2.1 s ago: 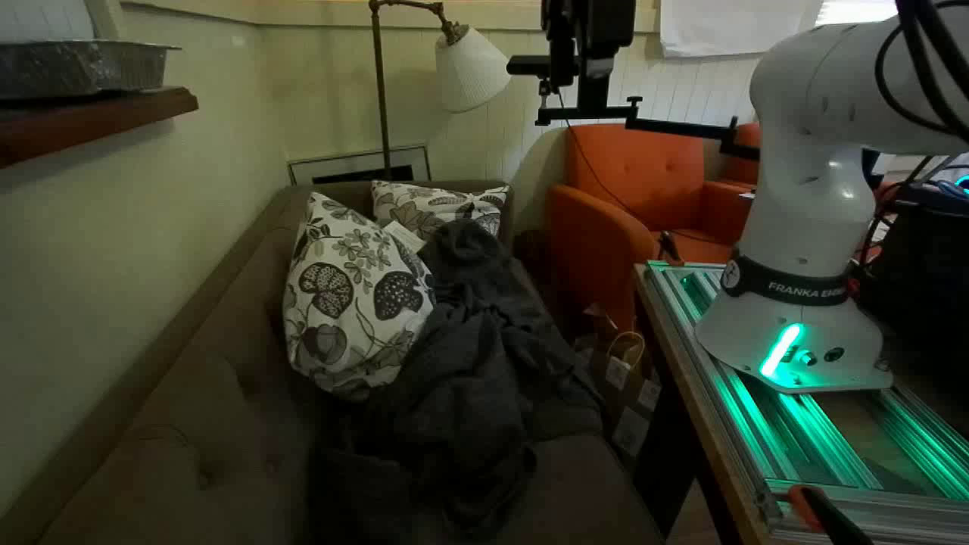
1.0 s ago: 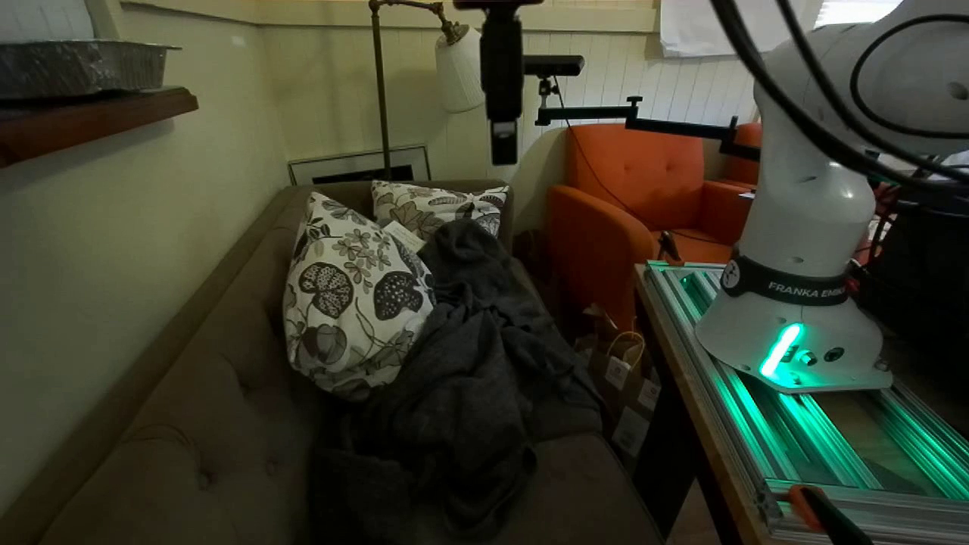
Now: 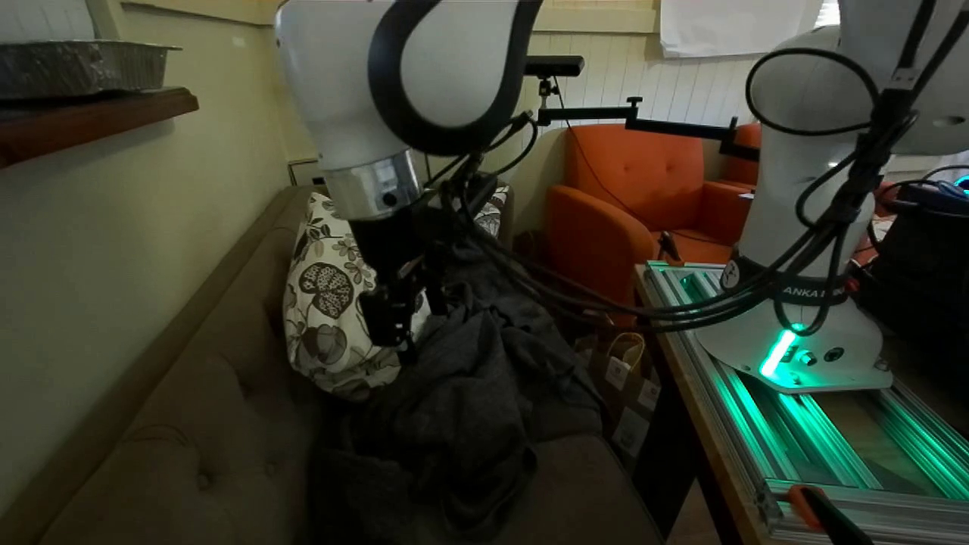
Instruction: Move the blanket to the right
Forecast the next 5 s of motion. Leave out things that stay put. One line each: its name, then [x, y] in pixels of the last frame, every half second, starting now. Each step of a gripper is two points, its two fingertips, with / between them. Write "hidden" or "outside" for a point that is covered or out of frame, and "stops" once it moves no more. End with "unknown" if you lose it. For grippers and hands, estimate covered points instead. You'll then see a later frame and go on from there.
gripper: [437, 312]/[409, 357] [432, 330]/[404, 377] [420, 361]/[380, 402] [407, 406]/[360, 443] [401, 434]/[354, 474] [397, 438]/[350, 479] [393, 455]/[346, 498] [397, 468]/[355, 513] [406, 485]/[377, 523] [387, 501]/[377, 515] [369, 517]/[368, 518]

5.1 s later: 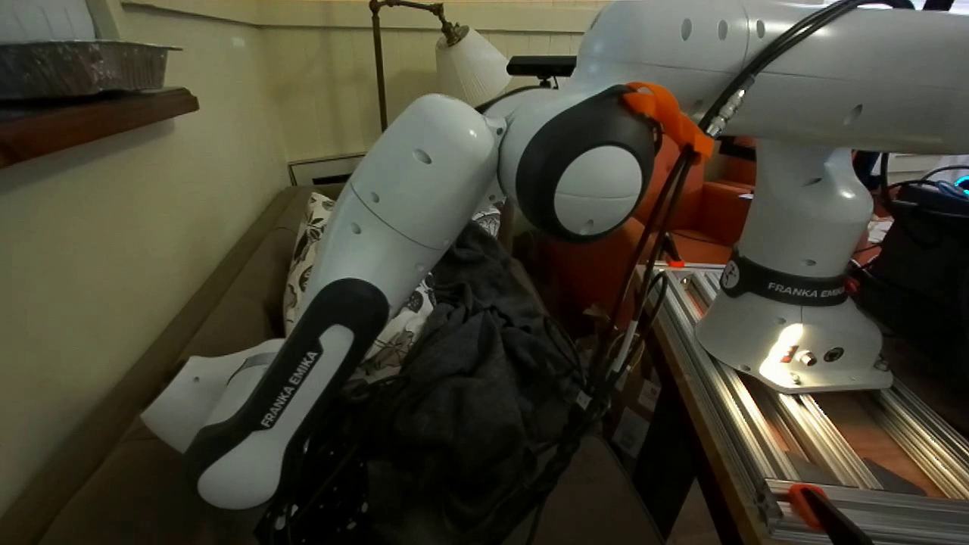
dark grey blanket: [454, 395] [454, 395] [454, 395] [454, 395] [454, 395] [455, 395] [459, 394] [463, 389] [466, 380] [463, 369] [456, 357]
gripper: [369, 518]/[368, 519] [325, 538]/[324, 539] outside outside outside [365, 509]/[364, 511] [435, 418]/[434, 419] [449, 396]/[449, 396] [441, 319]/[440, 320] [405, 236]/[404, 236] [392, 178]/[391, 178]

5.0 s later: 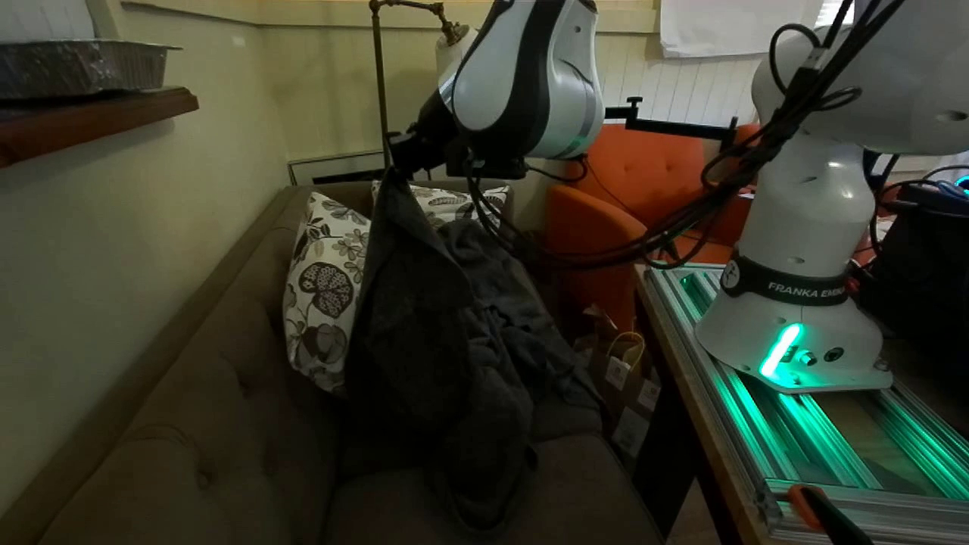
dark grey blanket: [456, 357] [451, 349] [445, 319] [464, 312] [482, 304] [488, 304] [495, 310] [495, 310] [488, 307] [482, 309] [481, 312]
gripper: [392, 178]/[391, 178] [375, 168]/[374, 168] [372, 36]/[370, 36] outside outside outside outside outside outside outside outside

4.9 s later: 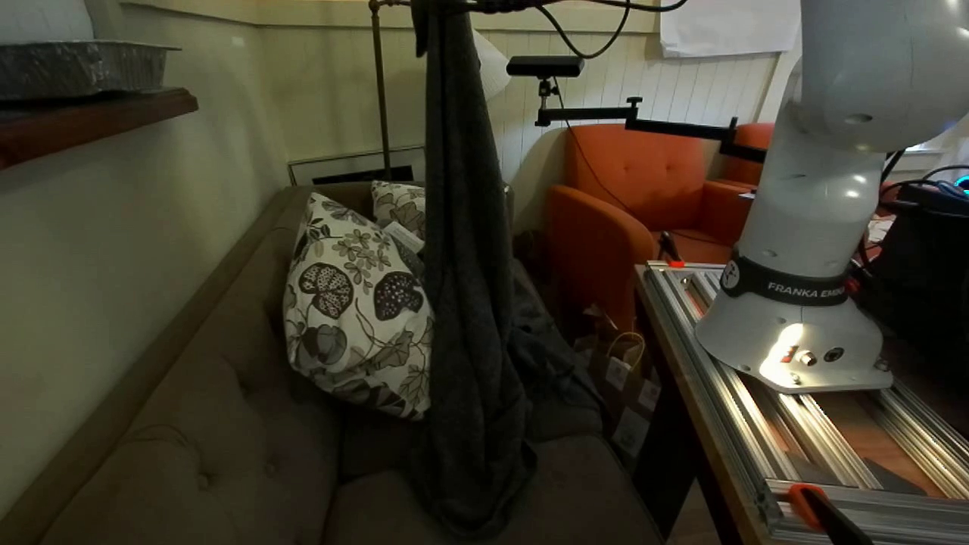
dark grey blanket: [481, 312] [480, 312] [475, 313] [472, 316] [469, 318] [461, 321] [465, 325] [466, 325] [459, 324] [457, 324] [463, 331]
gripper: outside outside outside outside outside [344, 19]/[343, 19] [372, 36]/[372, 35] [375, 30]/[374, 29] [341, 36]/[340, 35] [331, 38]/[330, 37] [332, 40]/[332, 40]

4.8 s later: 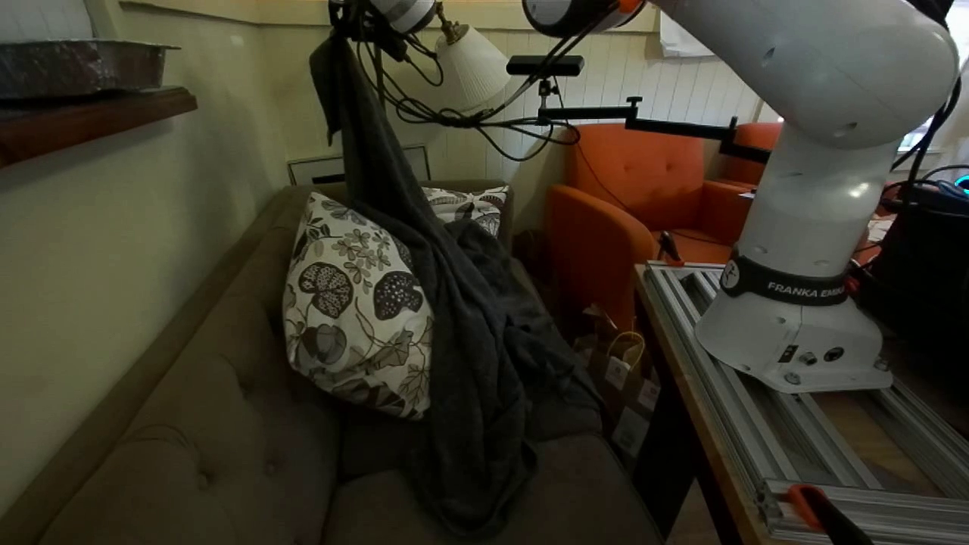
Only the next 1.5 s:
dark grey blanket: [457, 324] [471, 342] [482, 357] [483, 359]
gripper: [332, 38]/[332, 37] [336, 37]/[328, 30] [344, 38]/[317, 20] [337, 36]/[298, 19]

